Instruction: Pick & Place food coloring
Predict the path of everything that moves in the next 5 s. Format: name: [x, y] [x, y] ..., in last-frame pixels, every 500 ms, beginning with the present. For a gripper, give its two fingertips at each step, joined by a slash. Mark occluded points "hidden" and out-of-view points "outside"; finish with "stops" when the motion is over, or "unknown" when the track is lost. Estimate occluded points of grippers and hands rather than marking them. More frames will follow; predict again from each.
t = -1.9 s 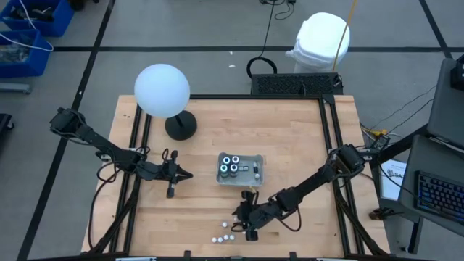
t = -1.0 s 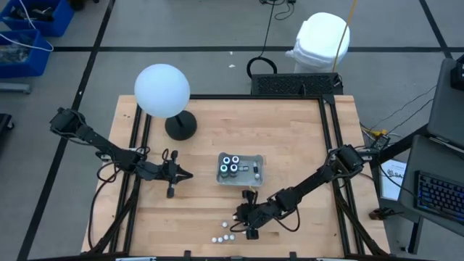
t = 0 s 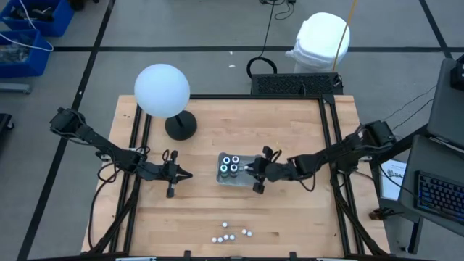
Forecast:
robot's left gripper: [194, 176]/[194, 177] [194, 176]/[194, 177] [194, 175]/[194, 176] [195, 174]/[195, 174] [210, 173]/[210, 174] [214, 177]/[214, 177] [215, 177]/[215, 177] [215, 177]/[215, 177] [217, 181]/[217, 181] [219, 186]/[219, 186] [215, 174]/[215, 174]
robot's right gripper: [244, 169]/[245, 166] [243, 168]/[244, 166] [242, 169]/[244, 164] [247, 165]/[248, 161] [264, 170]/[264, 170] [273, 169]/[273, 169] [267, 163]/[267, 163] [262, 158]/[262, 158] [261, 155]/[261, 155] [265, 156]/[265, 156] [263, 166]/[263, 166]

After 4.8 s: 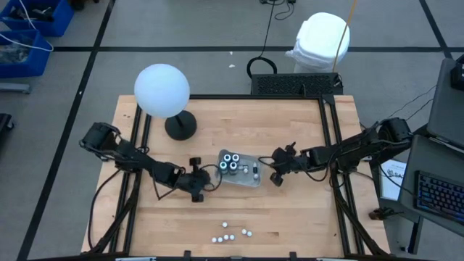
robot's left gripper: [211, 178]/[211, 178] [220, 177]/[220, 178] [215, 178]/[215, 179] [202, 188]/[202, 189] [181, 194]/[181, 196] [178, 198]/[176, 201] [178, 198]/[176, 201] [178, 198]/[176, 201] [178, 198]/[176, 201] [187, 187]/[186, 189] [190, 179]/[190, 179]
robot's right gripper: [268, 165]/[268, 165] [263, 163]/[263, 163] [264, 163]/[264, 163] [267, 176]/[267, 176] [267, 185]/[267, 185] [267, 185]/[267, 185] [265, 190]/[265, 190] [261, 192]/[261, 192] [261, 190]/[261, 190] [260, 190]/[260, 190] [253, 197]/[253, 197]

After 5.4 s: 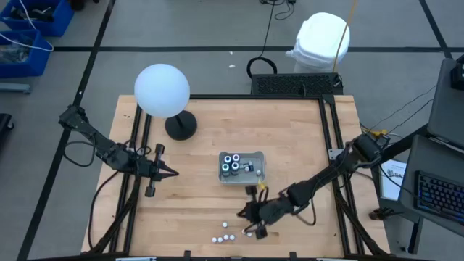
robot's left gripper: [181, 175]/[180, 175] [183, 169]/[183, 171] [183, 167]/[183, 168] stops
robot's right gripper: [236, 215]/[236, 215] [233, 229]/[233, 229] [229, 240]/[229, 240] [234, 254]/[233, 252] [244, 247]/[244, 238] [248, 237]/[250, 229] stops

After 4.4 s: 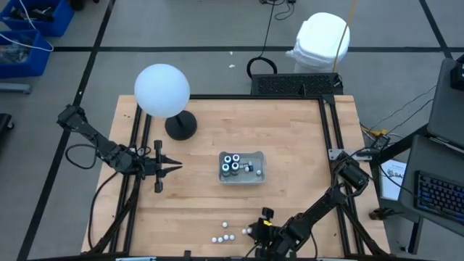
small white-capped food coloring bottle: [249, 231] [249, 231] [249, 231] [249, 231] [249, 231] [249, 230] [247, 228] [244, 223] [241, 214] [240, 187] [243, 170]
robot's right gripper: [248, 233]/[249, 227] [246, 235]/[248, 228] [246, 234]/[247, 228] [246, 232]/[247, 229] [246, 233]/[247, 229] [247, 232]/[247, 229] [244, 229]/[244, 226] [240, 223]/[240, 219] [237, 219]/[237, 215] [234, 187]/[235, 184] [243, 161]/[244, 158]

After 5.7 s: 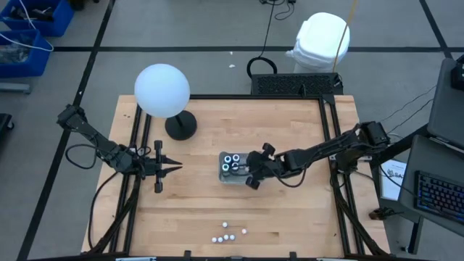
small white-capped food coloring bottle: [246, 162] [241, 163] [239, 164] [237, 165] [241, 165] [245, 165] [243, 165] [241, 165] stops
robot's left gripper: [183, 164]/[183, 167] [183, 164]/[183, 167] [184, 177]/[183, 184] [201, 171]/[199, 187] [202, 170]/[200, 185] [202, 167]/[201, 183] [199, 161]/[199, 177] stops
robot's right gripper: [246, 164]/[247, 161] [243, 165]/[244, 163] [228, 163]/[229, 160] [228, 164]/[229, 161] [240, 163]/[242, 160] [246, 167]/[247, 165] [245, 162]/[246, 159] [244, 162]/[246, 160] [244, 163]/[245, 160] [243, 166]/[244, 163] [242, 167]/[243, 165]

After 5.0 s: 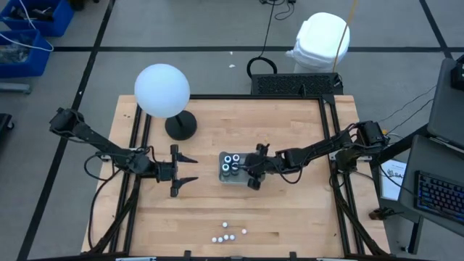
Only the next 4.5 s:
robot's left gripper: [199, 163]/[199, 178] [199, 163]/[199, 178] [199, 163]/[199, 178] [199, 163]/[199, 178] [199, 161]/[200, 176] [199, 160]/[200, 175] [200, 169]/[198, 182] [201, 176]/[200, 177] [213, 223]/[213, 223] [219, 235]/[217, 247]
robot's right gripper: [242, 167]/[243, 165] [242, 170]/[243, 167] [243, 171]/[244, 168] [243, 171]/[244, 166] [245, 166]/[246, 160] [273, 170]/[273, 170] [287, 165]/[287, 165] [296, 161]/[296, 161] stops

